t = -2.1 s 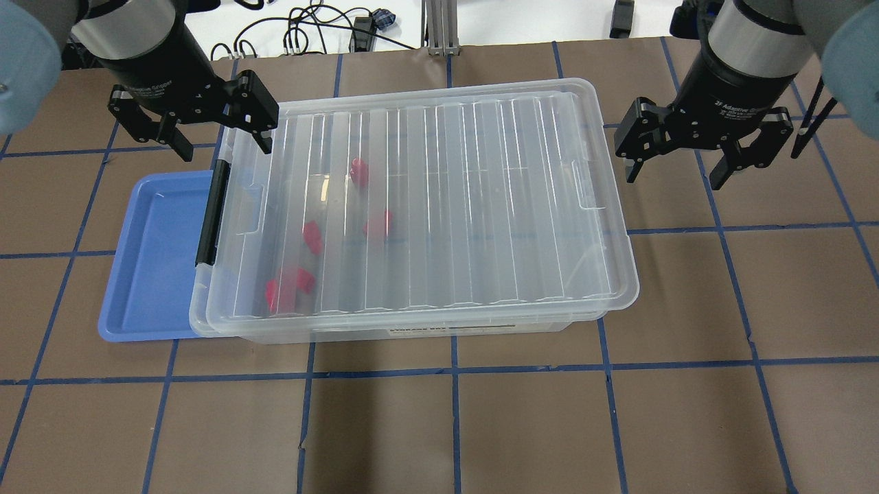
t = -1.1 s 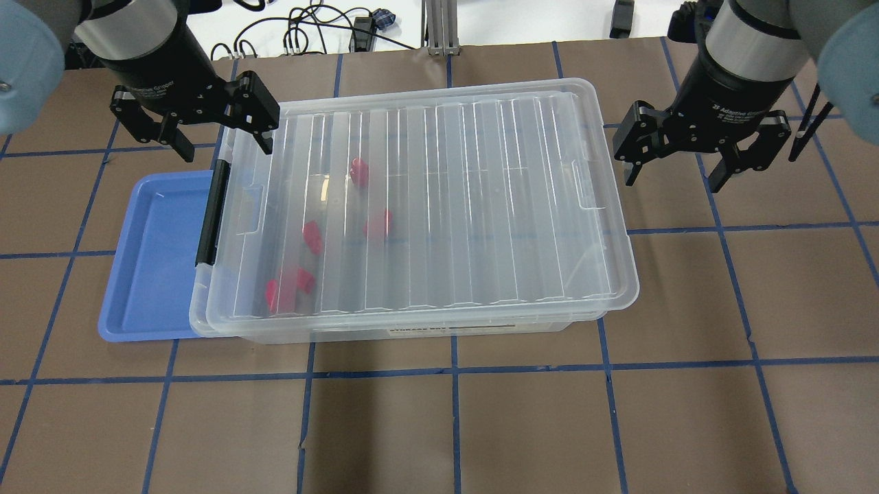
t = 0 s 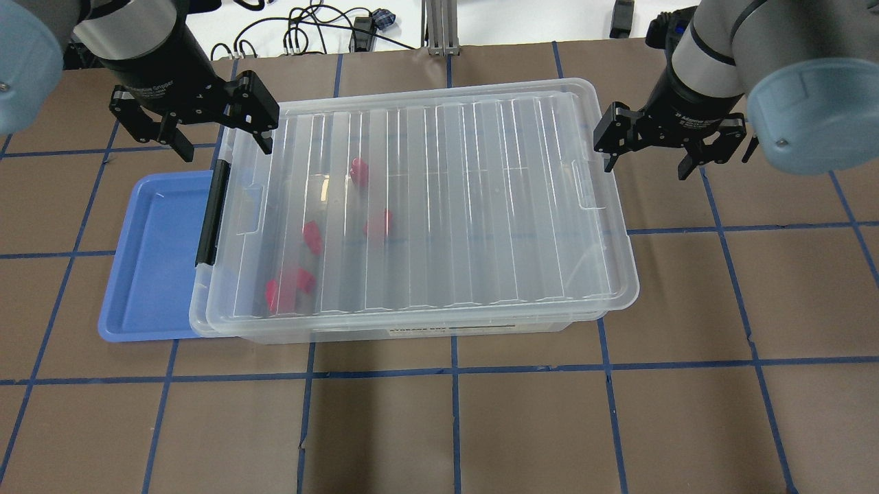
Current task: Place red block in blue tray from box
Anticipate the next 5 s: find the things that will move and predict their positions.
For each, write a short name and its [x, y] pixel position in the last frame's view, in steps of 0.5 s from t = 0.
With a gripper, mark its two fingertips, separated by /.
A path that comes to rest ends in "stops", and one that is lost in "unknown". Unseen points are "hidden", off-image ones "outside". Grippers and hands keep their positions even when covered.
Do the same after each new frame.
clear plastic box lid: [419, 202] [419, 202] [419, 202] [419, 202] [419, 202] [425, 201] [440, 199] [462, 197] [482, 196] [496, 196] [511, 196]
robot's left gripper: [195, 155]/[267, 148] [195, 155]/[267, 147] [194, 155]/[267, 147] [195, 156]/[267, 148] [195, 155]/[267, 148] [196, 156]/[268, 148] [196, 156]/[268, 148] [196, 156]/[268, 148] [197, 148]/[270, 141] [198, 138]/[270, 131] [213, 148]/[278, 139]
robot's right gripper: [610, 166]/[678, 173] [610, 181]/[674, 186] [606, 186]/[668, 191] [598, 194]/[659, 197] [601, 195]/[661, 198] [606, 196]/[667, 199] [622, 194]/[682, 196] [644, 194]/[705, 193] [671, 194]/[733, 191] [683, 194]/[746, 188] [696, 194]/[758, 186]

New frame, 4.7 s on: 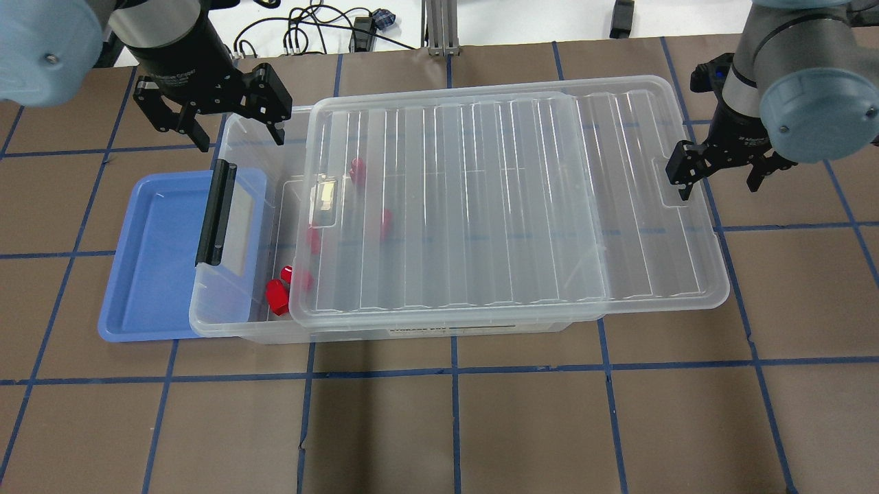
clear plastic box lid: [499, 196] [520, 196] [536, 196] [555, 198] [562, 195] stops
red block: [313, 237] [313, 237] [313, 237] [313, 237] [313, 237] [313, 237] [313, 237] [313, 237] [308, 227] [301, 214] [294, 201]
robot's left gripper: [209, 145]/[278, 138] [214, 156]/[277, 147] [219, 166]/[280, 157] [243, 178]/[298, 169] [267, 206]/[318, 193] [278, 222]/[327, 209] [284, 230]/[332, 218] [294, 239]/[335, 228] [298, 248]/[328, 240] [302, 234]/[320, 230] [290, 206]/[309, 201]
robot's right gripper: [686, 194]/[748, 187] [707, 195]/[769, 185] [726, 196]/[788, 183] [745, 198]/[808, 184] [759, 192]/[823, 178] [781, 162]/[852, 146] [788, 159]/[860, 144] stops

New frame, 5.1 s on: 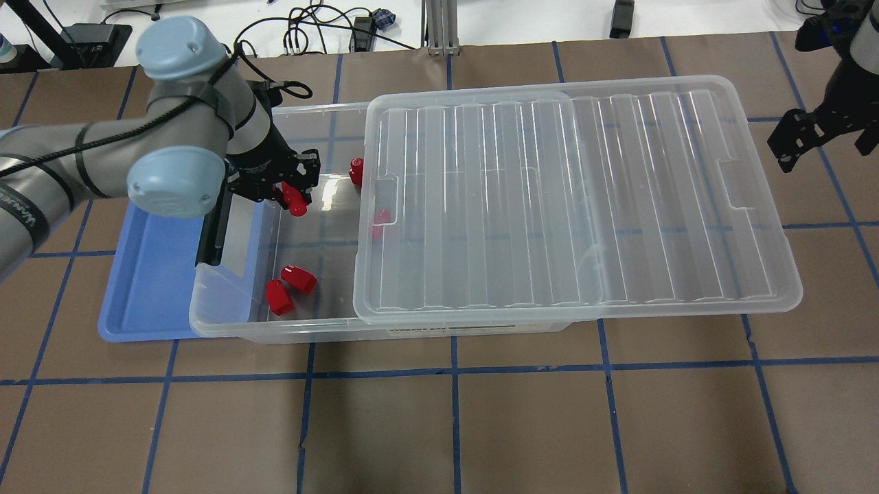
clear plastic box lid: [563, 195] [563, 195] [563, 195] [563, 195] [560, 195] [536, 194] [497, 194] [457, 197] [424, 202] [401, 207] [398, 207]
red block: [293, 198] [241, 207] [190, 215] [156, 226] [175, 241] [183, 248] stops
robot's left gripper: [283, 199]/[303, 194] [214, 180]/[235, 174] [145, 211]/[165, 205] [156, 236]/[174, 232] [169, 243]/[186, 240] [136, 223]/[181, 215] [132, 184]/[187, 177] [187, 161]/[252, 156] [204, 165]/[273, 156] [199, 169]/[271, 160] [210, 176]/[280, 166]
robot's right gripper: [786, 165]/[858, 150] [788, 166]/[859, 151] [808, 177]/outside [793, 196]/[861, 187] [777, 197]/[842, 190] [755, 196]/[819, 190] [706, 191]/[769, 188] [664, 191]/[726, 191] [629, 195]/[691, 198] [605, 198]/[667, 200] [611, 189]/[673, 191]

